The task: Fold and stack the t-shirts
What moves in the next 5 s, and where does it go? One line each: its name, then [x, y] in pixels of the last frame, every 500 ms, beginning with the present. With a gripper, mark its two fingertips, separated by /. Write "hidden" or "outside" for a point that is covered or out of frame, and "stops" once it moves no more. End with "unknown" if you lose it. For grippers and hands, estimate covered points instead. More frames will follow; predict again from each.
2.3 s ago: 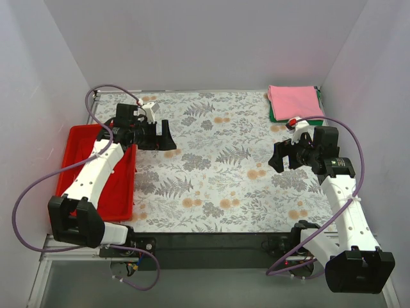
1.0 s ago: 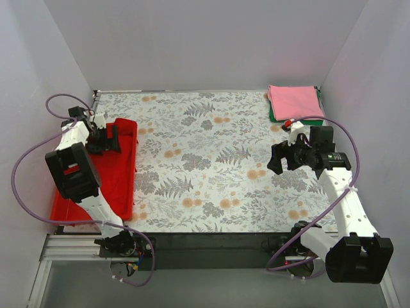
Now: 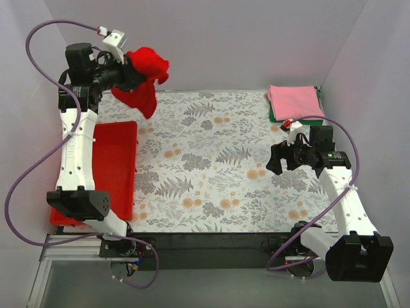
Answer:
red t-shirt: [142, 81] [177, 128] [211, 175] [219, 185] [219, 185] [217, 172] [222, 164] [228, 161] [221, 170] [216, 171] [214, 169]
robot's left gripper: [142, 76]/[145, 77] [178, 121]/[190, 126] [183, 183]/[193, 189] [186, 194]/[197, 198] [194, 192]/[203, 193] [192, 175]/[193, 175] [180, 130]/[181, 131] [175, 163]/[176, 164] [174, 192]/[175, 193] [167, 176]/[169, 179] [173, 175]/[179, 180]
robot's right gripper: [267, 165]/[283, 157] [272, 162]/[289, 153] [262, 183]/[273, 174] [240, 190]/[248, 181] [232, 190]/[238, 184] [254, 164]/[254, 164] [290, 124]/[290, 124] [287, 149]/[287, 149] [269, 181]/[269, 181] [255, 162]/[259, 159] [262, 185]/[267, 179]

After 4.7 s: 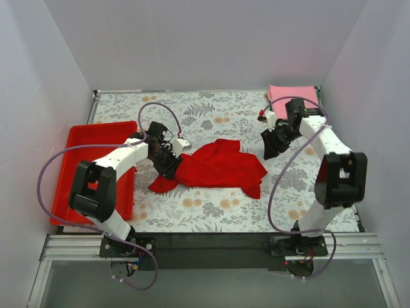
robot's left gripper: [170, 174]/[174, 179] [172, 172]/[181, 179] [168, 160]/[178, 166] [162, 158]/[172, 162] [162, 157]/[172, 162] [162, 157]/[172, 162] [159, 164]/[169, 170] [159, 176]/[169, 179] [163, 177]/[171, 178] [166, 170]/[172, 170] [167, 161]/[168, 162]
robot's right gripper: [264, 158]/[268, 155] [260, 194]/[265, 188] [255, 199]/[258, 195] [259, 194]/[259, 194] [288, 180]/[288, 180] [281, 181]/[286, 177] [283, 180]/[283, 180] stops

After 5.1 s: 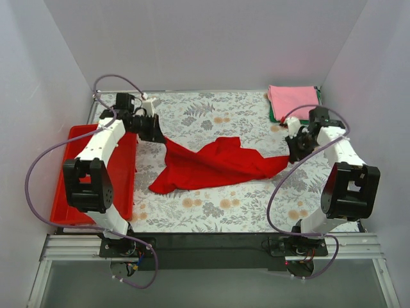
red t-shirt: [213, 166] [226, 117] [245, 104] [255, 118] [245, 165] [234, 192] [222, 199] [218, 189] [217, 183] [216, 183] [215, 189]
robot's left gripper: [165, 142]/[166, 142] [151, 67]/[152, 67] [138, 48]/[139, 49] [109, 78]/[111, 79] [98, 76]/[100, 77] [148, 129]/[149, 129] [162, 131]/[163, 131] [163, 121]/[163, 121] [160, 118]/[161, 118] [156, 122]/[157, 122] [154, 134]/[155, 134]
robot's right gripper: [291, 161]/[291, 161] [334, 72]/[334, 72] [369, 44]/[369, 44] outside outside [331, 110]/[331, 110] [291, 123]/[291, 123] [291, 108]/[291, 108] [285, 104]/[285, 104] [288, 114]/[288, 114] [286, 143]/[286, 143]

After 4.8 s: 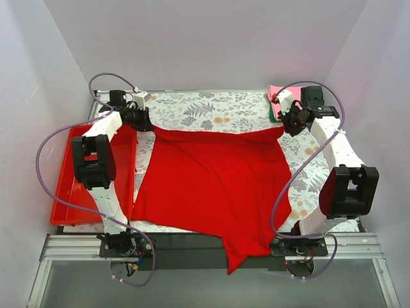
red t-shirt: [215, 186] [215, 192] [215, 195] [215, 196] [216, 196] [216, 196] [216, 196] [223, 188] [225, 185] stops
robot's left gripper: [153, 129]/[154, 129] [154, 141]/[155, 141] [152, 151]/[153, 151] [151, 154]/[152, 154] [151, 140]/[155, 144] [155, 135]/[161, 138] [156, 139]/[163, 141] [162, 141]/[165, 142] [160, 140]/[166, 142] [159, 150]/[167, 151] [157, 151]/[165, 153]
robot's right gripper: [286, 130]/[286, 130] [281, 160]/[281, 160] [274, 186]/[274, 186] [273, 191]/[273, 191] [275, 178]/[278, 170] [283, 166]/[290, 163] [279, 161]/[281, 161] [285, 142]/[285, 142] [287, 139]/[291, 139] [279, 180]/[284, 179] [279, 186]/[283, 184]

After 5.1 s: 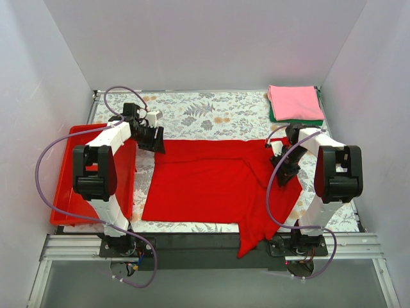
red t-shirt: [225, 185] [225, 185] [225, 185] [225, 185] [224, 185] [224, 186] [224, 187] [224, 187] [224, 187] [225, 185] [229, 178]
robot's left gripper: [157, 151]/[165, 153] [154, 158]/[161, 159] [156, 162]/[159, 163] [157, 161]/[158, 161] [156, 157]/[157, 157] [156, 156]/[157, 156] [156, 155]/[157, 155] [155, 155]/[156, 155] [153, 155]/[157, 155] [163, 138]/[168, 139] [166, 146]/[170, 146]
robot's right gripper: [280, 186]/[282, 184] [280, 185]/[280, 185] [280, 184]/[280, 184] [280, 182]/[280, 182] [282, 181]/[282, 181] [283, 181]/[283, 181] [286, 181]/[286, 181] [280, 192]/[280, 192] [279, 193]/[282, 190] [281, 158]/[282, 158] [284, 149]/[284, 149]

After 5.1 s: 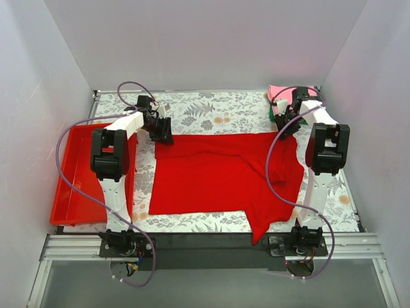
robot's left gripper: [168, 143]/[174, 143] [180, 139]/[185, 139] [179, 143]/[185, 143] [178, 145]/[184, 145] [178, 146]/[183, 146] [211, 139]/[215, 143] [261, 145]/[263, 149] [264, 144]/[267, 149] [269, 146]/[271, 151] [269, 144]/[270, 146] [268, 144]/[269, 146]
robot's right gripper: [281, 139]/[283, 138] [271, 165]/[272, 163] [267, 180]/[269, 176] [269, 177]/[269, 177] [269, 145]/[274, 139] [286, 141]/[292, 137] [284, 146]/[287, 146] [283, 146]/[288, 146] [284, 147]/[286, 147] stops

